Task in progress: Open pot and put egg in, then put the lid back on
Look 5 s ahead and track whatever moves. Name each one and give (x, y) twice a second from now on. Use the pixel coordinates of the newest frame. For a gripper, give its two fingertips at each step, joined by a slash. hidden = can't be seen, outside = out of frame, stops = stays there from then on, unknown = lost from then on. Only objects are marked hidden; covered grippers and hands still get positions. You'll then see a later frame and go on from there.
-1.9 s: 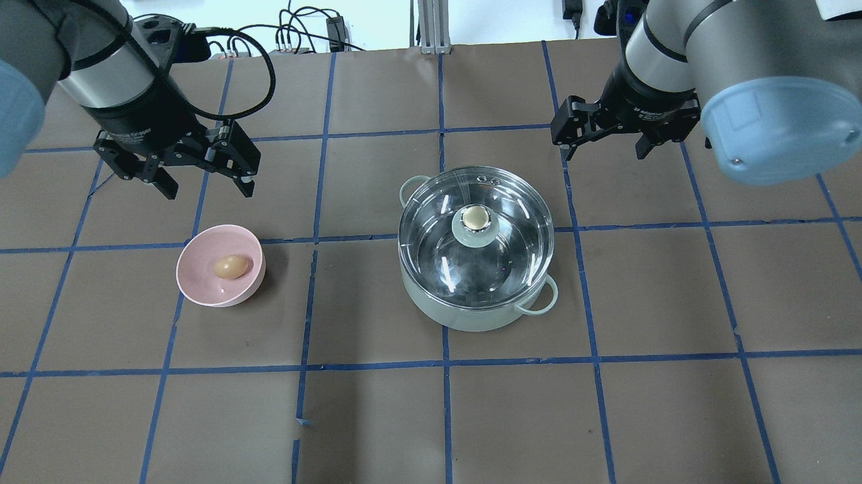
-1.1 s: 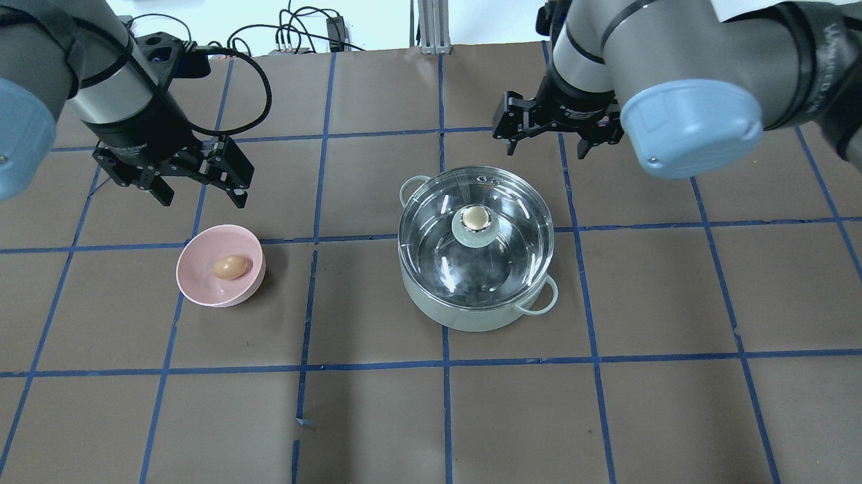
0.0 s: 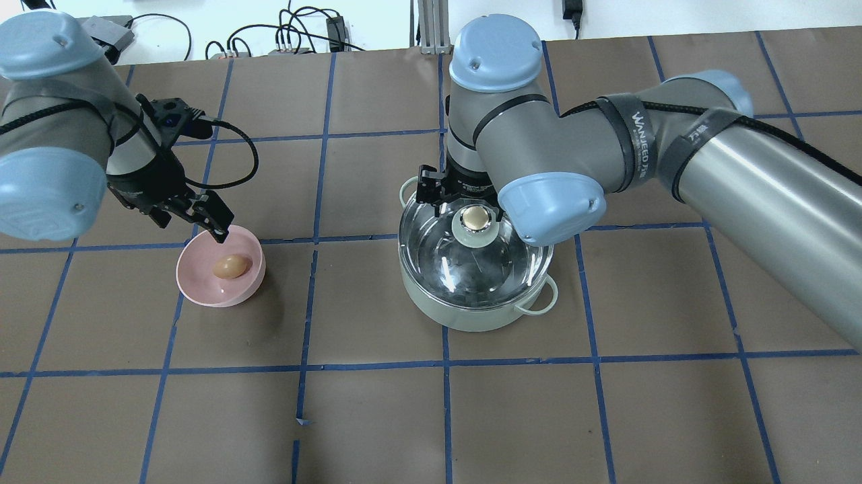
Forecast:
glass pot lid: (475, 237) (475, 237) (476, 237) (485, 237) (504, 215) (549, 174) (586, 154) (600, 157) (606, 168) (617, 174) (653, 162)
robot's left gripper: (168, 225)/(221, 238) (186, 237)/(228, 257) (193, 239)/(228, 264) (200, 236)/(229, 266) (212, 236)/(234, 270) (212, 243)/(231, 280) (214, 243)/(231, 280) (217, 245)/(233, 282) (220, 247)/(235, 284) (224, 251)/(237, 284) (229, 262)/(236, 280)
robot's right gripper: (440, 212)/(496, 218) (442, 215)/(495, 219) (448, 218)/(495, 219) (464, 224)/(495, 225) (487, 200)/(519, 202) (533, 151)/(569, 155) (579, 128)/(617, 134) (583, 130)/(622, 135) (588, 132)/(627, 136) (601, 152)/(642, 156) (637, 138)/(676, 145)

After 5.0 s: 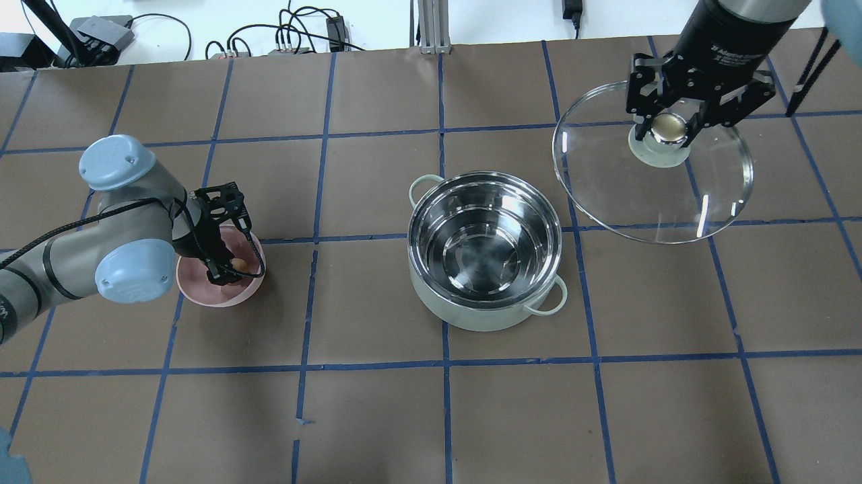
glass pot lid: (653, 161) (651, 169) (663, 175) (677, 181) (693, 172) (703, 172) (716, 171) (729, 175) (737, 177) (727, 176) (717, 174)
brown egg: (236, 265) (237, 266) (233, 252) (228, 237) (287, 212) (365, 200) (421, 206) (453, 216) (474, 220) stops
robot's left gripper: (229, 262)/(235, 280) (230, 263)/(237, 280) (218, 252)/(225, 270) (222, 226)/(233, 243) (283, 198)/(300, 211) (359, 187)/(382, 194) (414, 193)/(439, 197) (447, 203)/(472, 206) (460, 206)/(484, 208) (466, 207)/(490, 208) (462, 199)/(491, 201)
robot's right gripper: (639, 138)/(679, 144) (636, 142)/(673, 149) (660, 156)/(701, 165) (666, 152)/(708, 164) (682, 142)/(725, 153) (689, 142)/(734, 153) (701, 143)/(748, 154) (709, 148)/(756, 158) (724, 149)/(771, 158) (718, 148)/(764, 157) (706, 147)/(751, 156)

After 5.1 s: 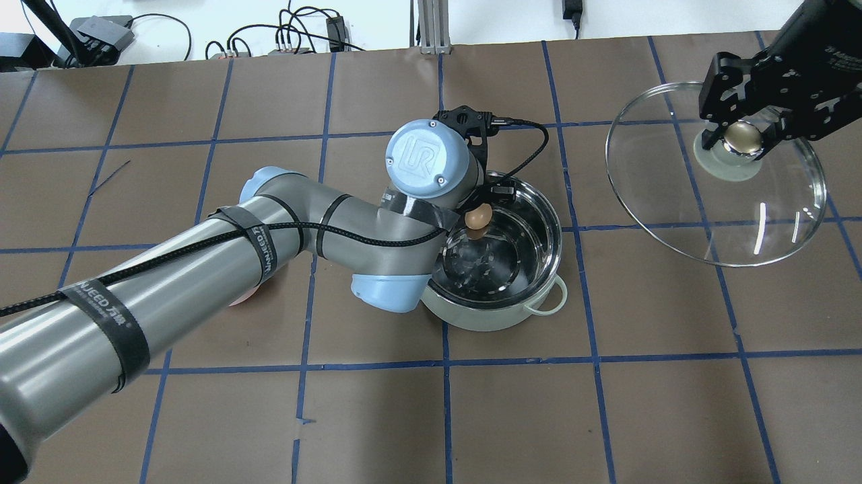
glass pot lid: (715, 173) (709, 171) (662, 176) (573, 190) (518, 215) (496, 231) (492, 234) (488, 234) (481, 233) stops
robot's left gripper: (458, 194)/(492, 196) (392, 172)/(447, 172) (294, 190)/(354, 194) (222, 180)/(288, 182) (200, 173)/(269, 174) (177, 176)/(248, 181) stops
robot's right gripper: (706, 146)/(751, 156) (703, 143)/(747, 154) (661, 146)/(701, 160) (555, 160)/(591, 172) (503, 192)/(536, 202) (483, 210)/(515, 220) (478, 214)/(509, 224) (475, 214)/(505, 224) (467, 211)/(497, 221) stops

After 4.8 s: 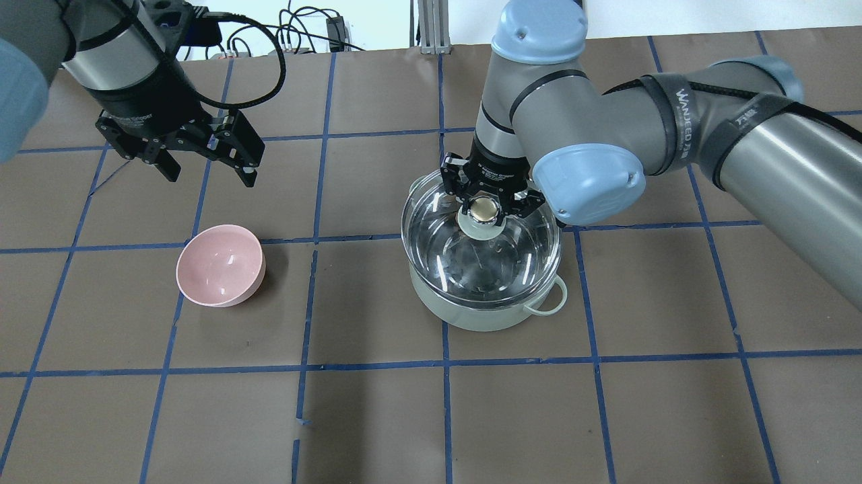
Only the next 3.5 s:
robot's right gripper: (468, 212)/(497, 222) (468, 212)/(498, 223) (470, 212)/(500, 223) (471, 212)/(501, 223) (471, 211)/(503, 222) (466, 192)/(522, 211) (521, 133)/(581, 152) (605, 97)/(673, 107)

